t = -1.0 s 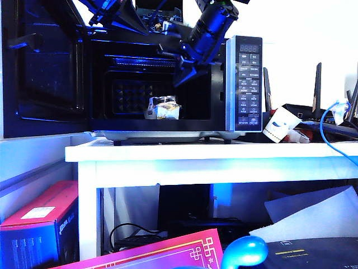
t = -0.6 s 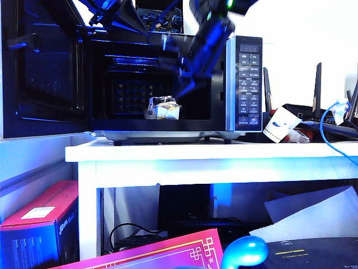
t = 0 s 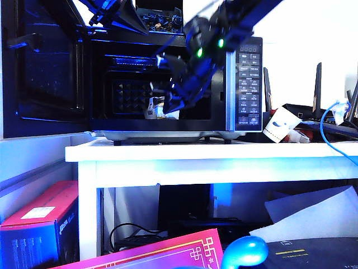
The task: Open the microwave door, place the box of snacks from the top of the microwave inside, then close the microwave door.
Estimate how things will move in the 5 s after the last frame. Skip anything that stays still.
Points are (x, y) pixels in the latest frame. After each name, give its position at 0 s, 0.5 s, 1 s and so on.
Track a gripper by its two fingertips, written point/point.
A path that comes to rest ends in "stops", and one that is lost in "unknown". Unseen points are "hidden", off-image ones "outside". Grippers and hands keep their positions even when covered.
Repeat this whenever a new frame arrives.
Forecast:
black microwave door: (45, 68) (45, 68) (44, 68) (43, 68) (44, 68) (47, 68) (54, 68) (110, 70) (155, 73) (159, 77) (159, 78)
robot's left gripper: (152, 38)/(152, 38) (152, 38)/(152, 38) (152, 39)/(152, 39) (146, 19)/(146, 19) outside outside outside (96, 12)/(96, 12) (132, 5)/(132, 5) (167, 22)/(167, 22) (190, 38)/(190, 38)
robot's right gripper: (163, 112)/(163, 112) (162, 111)/(162, 111) (162, 108)/(162, 108) (181, 87)/(181, 87) outside outside outside outside outside stops

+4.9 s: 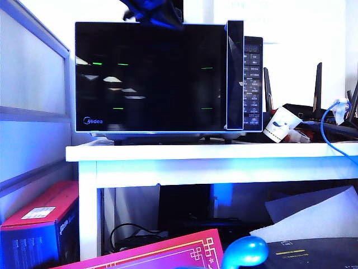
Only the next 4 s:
robot's left gripper: (187, 31)/(187, 31) (189, 48)/(189, 48) (178, 42)/(178, 42) (166, 39)/(166, 39) outside outside outside outside outside

